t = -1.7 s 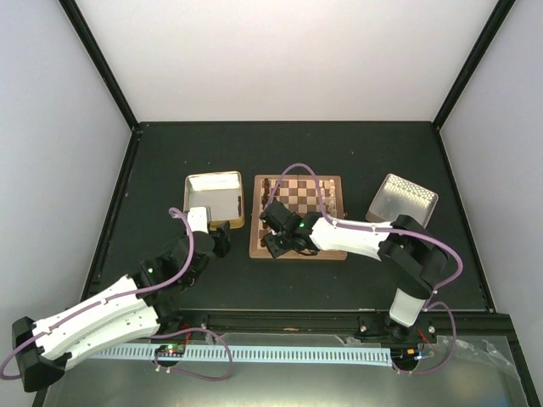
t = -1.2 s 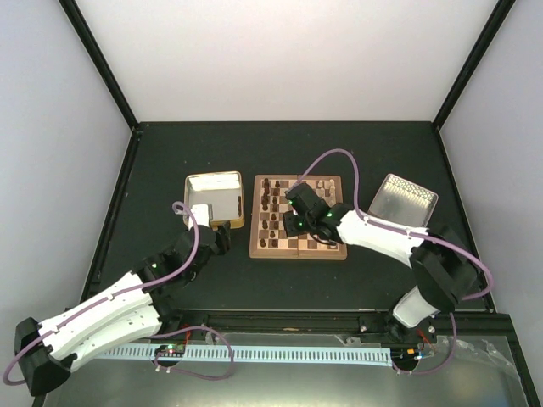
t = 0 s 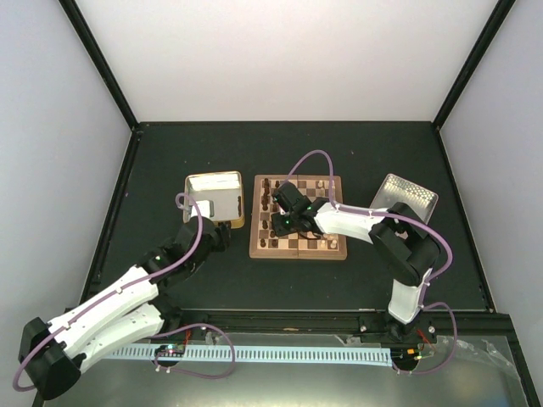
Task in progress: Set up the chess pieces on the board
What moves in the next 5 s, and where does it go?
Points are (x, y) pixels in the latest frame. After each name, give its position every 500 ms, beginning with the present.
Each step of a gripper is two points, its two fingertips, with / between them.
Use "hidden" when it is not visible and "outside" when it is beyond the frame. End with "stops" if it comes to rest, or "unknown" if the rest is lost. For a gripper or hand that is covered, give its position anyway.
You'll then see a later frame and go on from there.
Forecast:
tall dark chess piece: (239, 202) (239, 202) (239, 202) (239, 202) (237, 203) (233, 205) (230, 202) (232, 186) (244, 182) (247, 180) (247, 178)
dark chess knight: (239, 212) (239, 212) (239, 212) (239, 212) (236, 213) (233, 214) (230, 211) (234, 197) (247, 193) (249, 191) (252, 194)
left gripper: (221, 224)/(230, 222) (221, 200)/(227, 215) (233, 195)/(234, 210) (238, 194)/(238, 204) (236, 197)/(236, 204) (234, 201)/(233, 207) (231, 197)/(230, 202) (233, 179)/(231, 183) (243, 174)/(242, 178) (246, 171)/(245, 176) (246, 170)/(245, 175)
right gripper: (272, 221)/(276, 235) (296, 184)/(298, 200) (299, 181)/(299, 198) (299, 181)/(300, 198) (298, 182)/(299, 198) (297, 182)/(298, 198) (293, 182)/(294, 196) (275, 183)/(277, 192) (253, 186)/(253, 196) (250, 187)/(250, 195) (252, 191)/(253, 196)

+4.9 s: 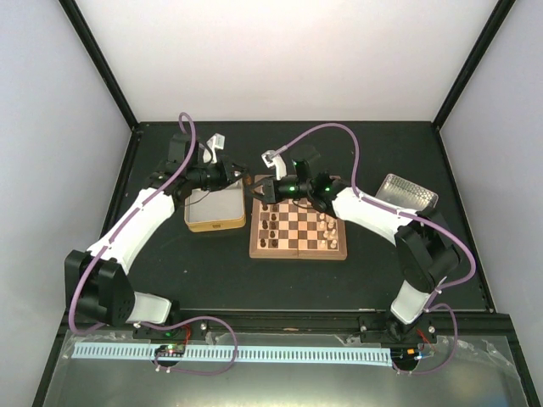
tall dark chess piece: (248, 180) (247, 177) (256, 193) (255, 193) (255, 193) (249, 192) (247, 192) hidden hidden hidden hidden
dark chess knight: (249, 191) (257, 201) hidden (296, 231) (294, 229) (294, 228) hidden hidden hidden hidden hidden
left gripper: (247, 171)/(246, 176) (246, 169)/(245, 174) (258, 186)/(256, 190) (257, 186)/(255, 191) (257, 186)/(255, 191) (251, 184)/(249, 189) (249, 184)/(247, 189) (232, 185)/(232, 190) (218, 186)/(218, 191) (207, 187)/(208, 192) (203, 188)/(203, 193)
right gripper: (250, 188)/(251, 193) (259, 200)/(261, 205) (287, 220)/(292, 224) (292, 227)/(297, 229) (290, 227)/(296, 228) (290, 223)/(296, 225) (289, 227)/(295, 229) (275, 227)/(280, 230) (265, 229)/(270, 232) (261, 234)/(266, 236) (259, 235)/(266, 237)

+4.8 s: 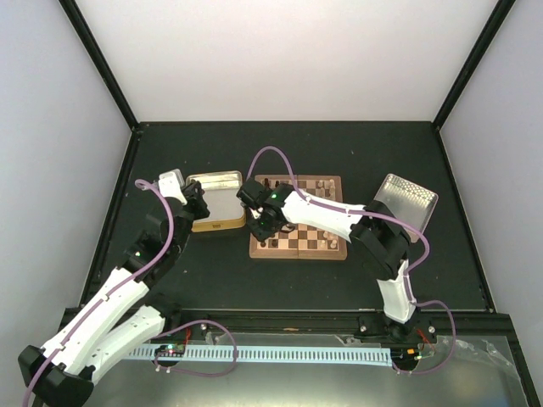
tall dark chess piece: hidden hidden hidden (257, 183) (265, 186) (264, 197) (264, 206) (262, 204) (262, 204) hidden hidden
left gripper: (202, 188)/(203, 193) (207, 187)/(208, 193) (228, 182)/(228, 187) (255, 178)/(255, 182) (263, 181)/(263, 186) (263, 190)/(263, 194) (262, 202)/(261, 206) (260, 199)/(259, 203) (262, 198)/(261, 203) (267, 205)/(265, 210) (267, 208)/(265, 214)
right gripper: (259, 237)/(265, 238) (264, 223)/(271, 231) (265, 206)/(274, 222) (258, 197)/(269, 213) (259, 192)/(266, 205) (258, 205)/(265, 213) (257, 212)/(265, 217) (271, 208)/(281, 219) (295, 195)/(301, 212) (300, 192)/(304, 209) (300, 192)/(305, 209)

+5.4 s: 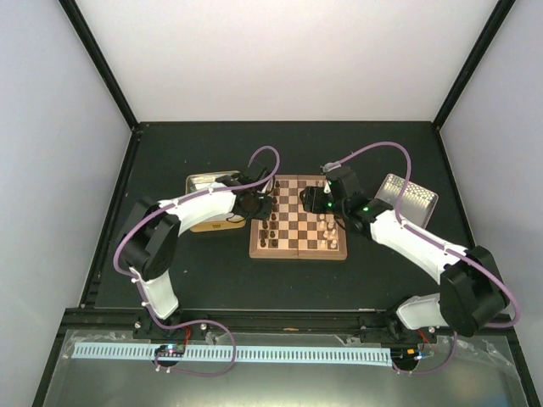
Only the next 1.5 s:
left gripper: (266, 211)/(265, 216) (268, 207)/(266, 215) (259, 194)/(257, 212) (226, 194)/(222, 220)
right gripper: (300, 192)/(305, 209) (302, 193)/(306, 210) (320, 188)/(323, 209) (362, 192)/(361, 219)

